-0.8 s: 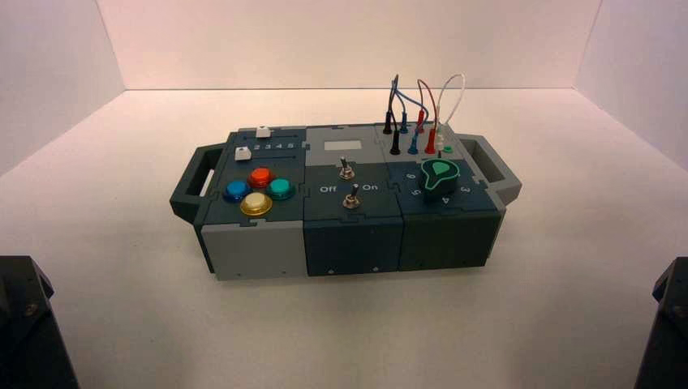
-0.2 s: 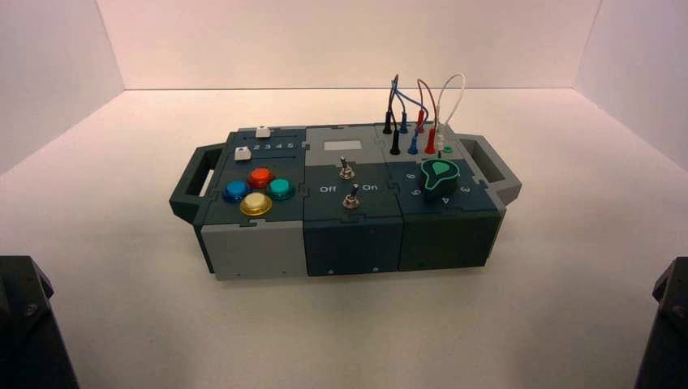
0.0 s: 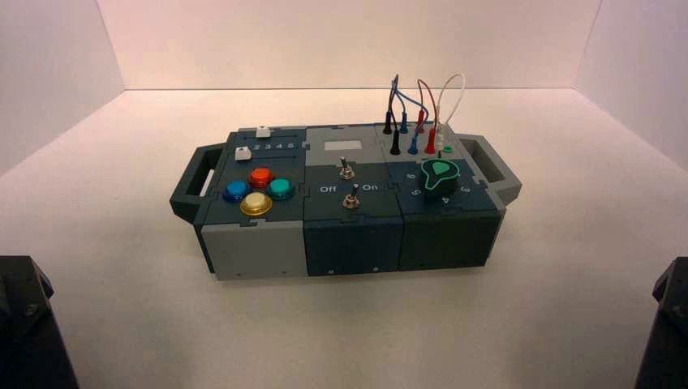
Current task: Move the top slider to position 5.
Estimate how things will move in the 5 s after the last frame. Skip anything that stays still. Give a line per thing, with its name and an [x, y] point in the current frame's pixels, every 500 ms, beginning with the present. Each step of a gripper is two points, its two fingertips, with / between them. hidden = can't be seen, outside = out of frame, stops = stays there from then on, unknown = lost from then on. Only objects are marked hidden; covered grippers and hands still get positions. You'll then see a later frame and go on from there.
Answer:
white slider knob: [263, 132] [263, 132] [263, 132] [263, 132] [263, 132] [263, 132] [264, 131] [269, 131] [276, 131] [283, 131] [290, 130]
robot's left gripper: outside outside [192, 57]/[192, 57] [215, 91]/[215, 91] [229, 105]/[229, 105] [240, 116]/[240, 116] [252, 120]/[252, 120] [261, 124]/[261, 124] [271, 127]/[271, 127] [275, 128]/[275, 128] [285, 131]/[285, 131]
robot's right gripper: outside outside [499, 35]/[499, 35] [473, 54]/[473, 54] [441, 35]/[441, 35] [420, 45]/[420, 45] [407, 45]/[407, 45] stops

